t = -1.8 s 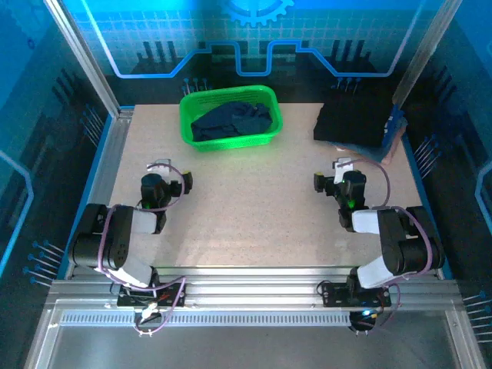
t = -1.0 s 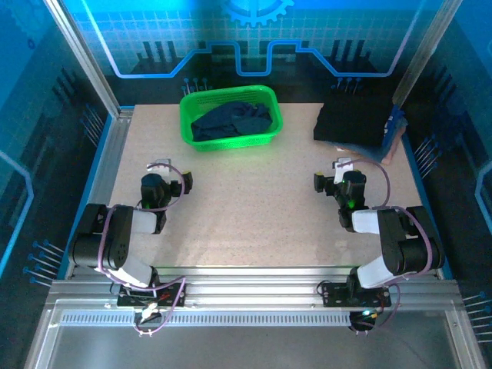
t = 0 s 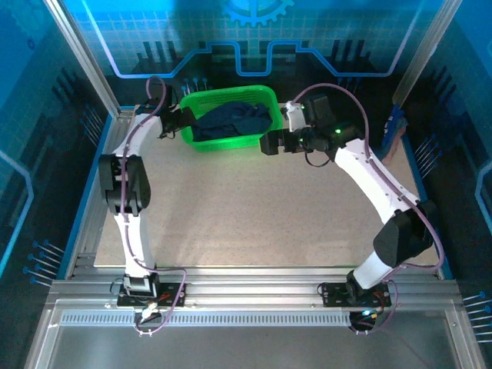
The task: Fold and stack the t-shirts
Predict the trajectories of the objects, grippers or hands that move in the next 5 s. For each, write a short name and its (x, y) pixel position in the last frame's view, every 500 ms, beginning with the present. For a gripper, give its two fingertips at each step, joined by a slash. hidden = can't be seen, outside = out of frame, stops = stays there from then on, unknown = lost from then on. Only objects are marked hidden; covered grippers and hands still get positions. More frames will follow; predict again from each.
green plastic basket: (231, 118) (223, 121) (222, 146) (218, 163) (191, 153) (156, 140) (141, 134) (138, 129) (138, 130) (144, 131) (144, 131)
navy blue printed t-shirt: (231, 121) (223, 125) (221, 150) (218, 165) (235, 91) (258, 114) (262, 166) (258, 170) stops
left gripper: (193, 117)/(176, 125) (188, 138)/(182, 144) (186, 166)/(182, 171) (185, 188)/(181, 193) (167, 185)/(165, 190) (150, 174)/(148, 178) (145, 165)/(143, 170) (144, 152)/(141, 165) (175, 151)/(162, 176) (234, 171)/(204, 198) (227, 181)/(201, 207)
right gripper: (263, 140)/(292, 141) (249, 122)/(274, 125) (227, 142)/(250, 144) (221, 157)/(236, 158) (250, 73)/(256, 76) (250, 96)/(263, 102) (269, 156)/(294, 163) (303, 172)/(333, 182) (305, 188)/(334, 200) (301, 186)/(326, 196) (286, 191)/(306, 198)

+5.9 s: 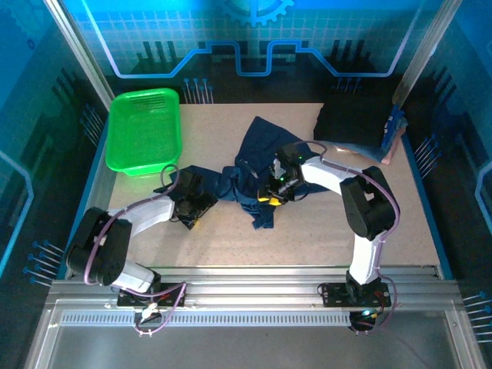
navy blue printed t-shirt: (258, 170) (261, 174) (262, 175) (261, 176) (258, 178) (258, 178) (258, 178) (259, 176) (257, 174) (251, 176) (245, 180)
left gripper: (214, 200)/(195, 224) (214, 199)/(195, 219) (214, 188)/(193, 207) (208, 171)/(184, 194) (198, 178)/(177, 201) (221, 212)/(202, 223) (225, 218)/(210, 224) (227, 206)/(222, 209) (216, 192)/(214, 196) (192, 188)/(190, 191) (172, 183)/(171, 186)
right gripper: (260, 199)/(271, 203) (286, 198)/(292, 201) (288, 195)/(290, 199) (247, 197)/(254, 202) (219, 205)/(236, 207) (292, 181)/(314, 190) (309, 181)/(329, 192) (313, 181)/(331, 195) (321, 185)/(331, 193) (333, 171)/(337, 176) (343, 162)/(346, 165)

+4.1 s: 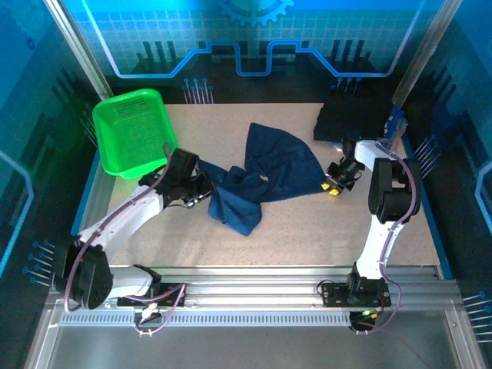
navy blue printed t-shirt: (257, 174) (250, 176) (244, 182) (245, 174) (250, 159) (247, 159) (241, 155) (257, 167) (267, 169) stops
left gripper: (213, 189)/(211, 193) (187, 187)/(185, 191) (171, 181)/(169, 184) (158, 151)/(157, 154) (151, 123)/(149, 127) (147, 105)/(146, 109) (164, 62)/(162, 66) (233, 79)/(214, 81) (237, 145)/(214, 151) (246, 205)/(228, 211) (249, 214)/(238, 218)
right gripper: (324, 186)/(331, 193) (335, 167)/(339, 172) (345, 163)/(348, 166) (362, 145)/(363, 149) (380, 111)/(381, 115) (373, 101)/(373, 106) (356, 108)/(356, 113) (347, 143)/(348, 146) (351, 155)/(353, 159) (352, 158)/(354, 161) (353, 160)/(355, 163)

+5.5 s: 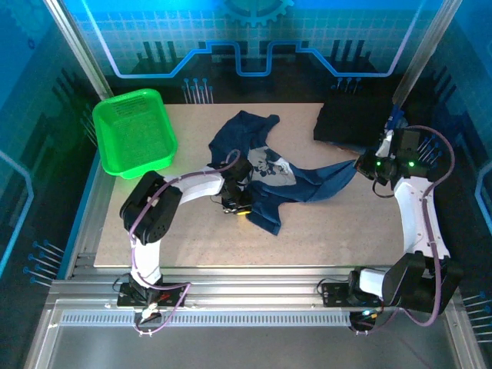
navy blue printed t-shirt: (269, 168) (275, 155) (254, 141) (244, 142) (266, 164) (258, 157) (259, 180) stops
left gripper: (249, 211)/(246, 214) (194, 144)/(192, 148) (142, 88)/(140, 91) (103, 52)/(100, 55) (73, 41)/(69, 42) (164, 29)/(161, 32) (208, 61)/(183, 68) (221, 139)/(193, 156) (232, 177)/(205, 196) (235, 183)/(210, 202) (230, 180)/(207, 200)
right gripper: (355, 162)/(357, 165) (363, 140)/(364, 144) (377, 109)/(377, 113) (408, 95)/(410, 98) (444, 101)/(447, 103) (387, 97)/(388, 101) (342, 98)/(363, 111) (342, 176)/(364, 189) (348, 205)/(364, 221) (352, 205)/(360, 215) (357, 203)/(361, 209)

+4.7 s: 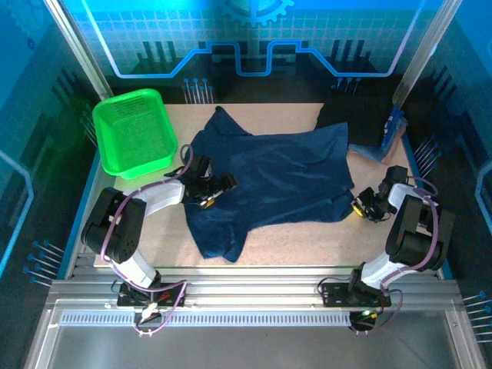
left gripper: (234, 184)/(209, 204) (227, 177)/(205, 198) (220, 166)/(197, 189) (208, 182)/(185, 206) (202, 203)/(179, 225) (201, 215)/(182, 233) (201, 224)/(190, 235) (201, 233)/(198, 237) (190, 235)/(188, 238) (190, 231)/(187, 235) (192, 215)/(176, 229)
right gripper: (353, 205)/(357, 211) (360, 201)/(364, 208) (349, 207)/(356, 216) (344, 209)/(352, 217) (345, 206)/(351, 212) (348, 207)/(352, 212) (351, 211)/(355, 215) (354, 214)/(357, 218) (357, 215)/(360, 218) (357, 212)/(360, 215) (355, 207)/(359, 210)

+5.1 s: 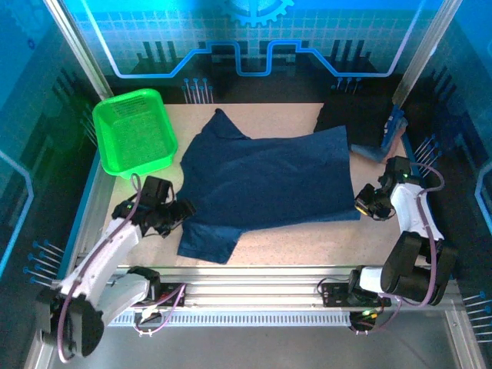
navy blue printed t-shirt: (260, 185) (260, 185) (260, 185) (260, 183) (262, 177) (263, 173) stops
left gripper: (193, 211)/(174, 228) (191, 225)/(178, 237) (190, 238)/(181, 246) (189, 242)/(185, 246) (190, 210)/(187, 214) (193, 185)/(190, 189) (195, 171)/(193, 175) (196, 180)/(187, 187) (197, 189)/(181, 200) (199, 197)/(179, 210) (200, 199)/(187, 208)
right gripper: (355, 206)/(358, 209) (355, 206)/(358, 209) (355, 205)/(358, 209) (355, 204)/(358, 207) (357, 200)/(360, 203) (357, 194)/(360, 197) (353, 184)/(356, 187) (344, 189)/(354, 196) (335, 195)/(352, 206) (327, 199)/(349, 213) (324, 198)/(344, 209)

